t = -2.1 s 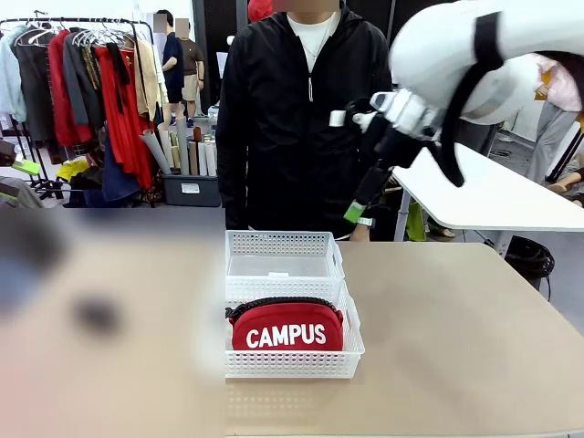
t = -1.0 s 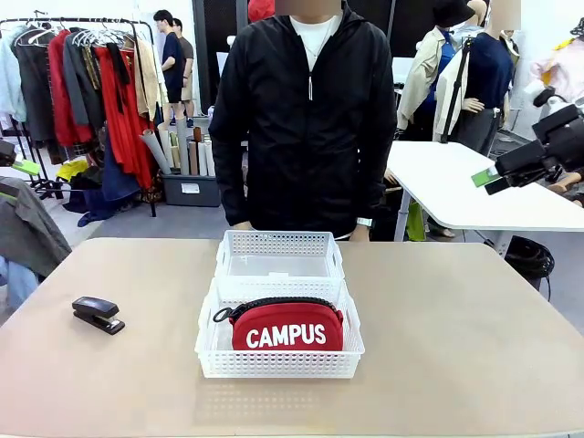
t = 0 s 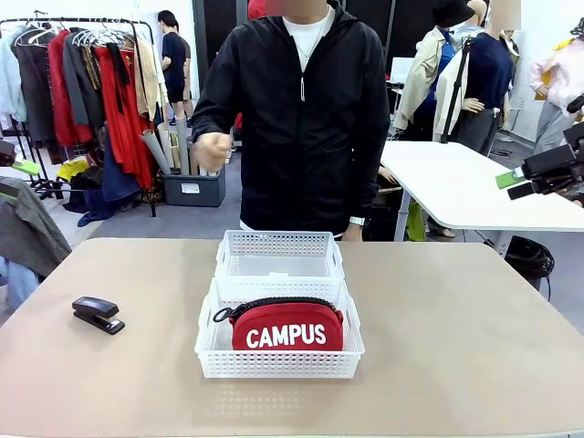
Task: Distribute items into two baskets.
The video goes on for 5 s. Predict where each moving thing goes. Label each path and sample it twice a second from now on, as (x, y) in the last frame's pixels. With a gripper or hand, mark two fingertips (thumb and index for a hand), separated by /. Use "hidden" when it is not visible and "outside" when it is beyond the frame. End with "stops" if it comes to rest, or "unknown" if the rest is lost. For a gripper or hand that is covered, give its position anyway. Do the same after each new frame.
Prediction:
hand on the left: (228, 142)/(224, 151) (194, 200)/(169, 214) (166, 246)/(125, 265) (164, 247)/(123, 264) (164, 246)/(123, 264) (167, 245)/(126, 262) (171, 245)/(129, 260) (172, 245)/(131, 261) (173, 248)/(133, 265) (172, 250)/(131, 265) (170, 251)/(128, 266)
robot's left gripper: (36, 172)/(18, 192) (36, 172)/(18, 192) (36, 172)/(18, 192) (36, 172)/(18, 192) (36, 172)/(18, 192) (42, 175)/(24, 195) (75, 194)/(60, 203) (78, 222)/(72, 218) (87, 253)/(87, 240) (81, 288)/(84, 268) (83, 300)/(88, 279)

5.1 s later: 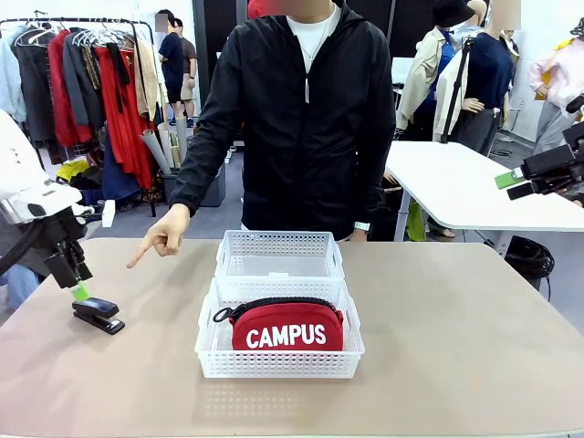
black stapler: (98, 316) (98, 316) (98, 316) (98, 316) (98, 316) (98, 316) (98, 316) (98, 316) (101, 311) (101, 310) (99, 293)
hand on the left: (170, 251)/(128, 266) (170, 250)/(128, 266) (171, 251)/(129, 267) (170, 251)/(128, 267) (170, 252)/(129, 269) (172, 252)/(134, 268) (174, 251)/(139, 266) (181, 240)/(151, 257) (205, 230)/(197, 238) (222, 233)/(218, 237) (225, 236)/(221, 241)
robot's left gripper: (83, 299)/(88, 279) (83, 298)/(88, 278) (87, 299)/(97, 277) (76, 300)/(99, 274) (78, 305)/(106, 279) (85, 318)/(113, 291) (81, 325)/(109, 298) (85, 326)/(106, 305) (90, 322)/(101, 311) stops

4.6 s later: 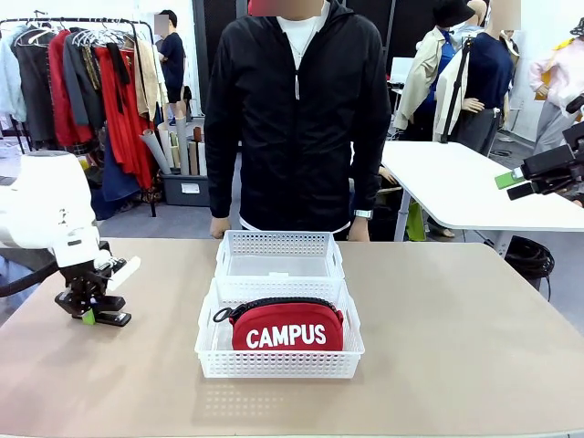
black stapler: (101, 310) (98, 289) (95, 268) (88, 220) (84, 202) (85, 202) (85, 203) (85, 203) (85, 203) (85, 203) (94, 205)
hand on the left: (224, 235)/(220, 238) (226, 237)/(221, 242) (227, 239)/(222, 246) (229, 241)/(223, 249) (237, 236)/(234, 243) (256, 223)/(259, 228) (291, 191)/(283, 216) (296, 186)/(284, 216) (292, 188)/(279, 220) (288, 191)/(274, 224) (290, 194)/(276, 226)
hand on the right: (349, 241)/(357, 251) (346, 241)/(353, 251) (343, 241)/(350, 251) (344, 242)/(351, 252) (343, 242)/(350, 252) (342, 242)/(350, 252) stops
robot's left gripper: (90, 322)/(101, 311) (90, 322)/(101, 311) (84, 285)/(94, 275) (78, 231)/(88, 222) (74, 214)/(83, 204) stops

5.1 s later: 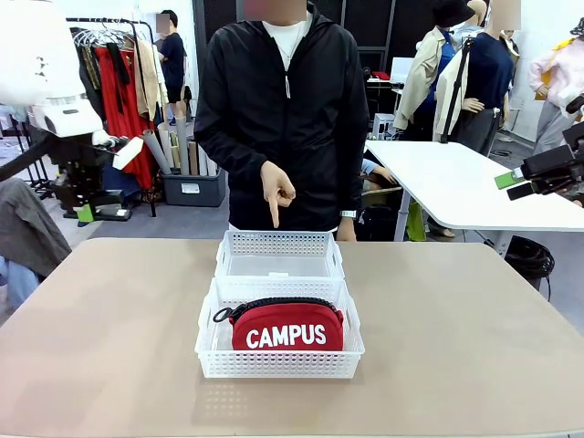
black stapler: (97, 206) (138, 205) (175, 200) (211, 208) (239, 217) (266, 231) (278, 248) (281, 262) (280, 269) stops
hand on the left: (291, 194)/(276, 226) (296, 197)/(281, 229) (300, 198)/(284, 229) (302, 199)/(286, 230) (303, 200)/(287, 231) (296, 206)/(283, 233) (260, 232)/(256, 241) (249, 243)/(244, 253) stops
hand on the right: (339, 242)/(346, 252) (344, 243)/(350, 253) (348, 245)/(354, 255) stops
robot's left gripper: (84, 218)/(93, 209) (128, 219)/(134, 211) (165, 211)/(170, 203) (207, 220)/(210, 212) (236, 229)/(239, 221) (262, 242)/(264, 234) (274, 258)/(276, 251) (277, 273)/(279, 266) (276, 280)/(278, 273) (275, 282)/(277, 274) (273, 275)/(277, 258)

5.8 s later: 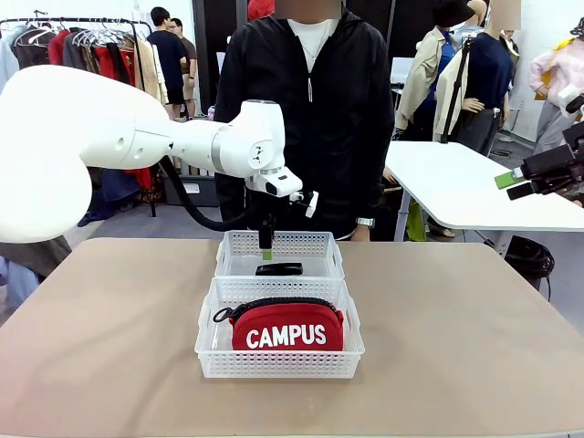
robot's left gripper: (269, 257)/(273, 238) (269, 260)/(273, 240) (270, 259)/(273, 240) (269, 259)/(273, 240) (252, 220)/(250, 204) (207, 174)/(194, 168) (152, 160)/(133, 161) (103, 171)/(84, 179) (96, 171)/(80, 181) stops

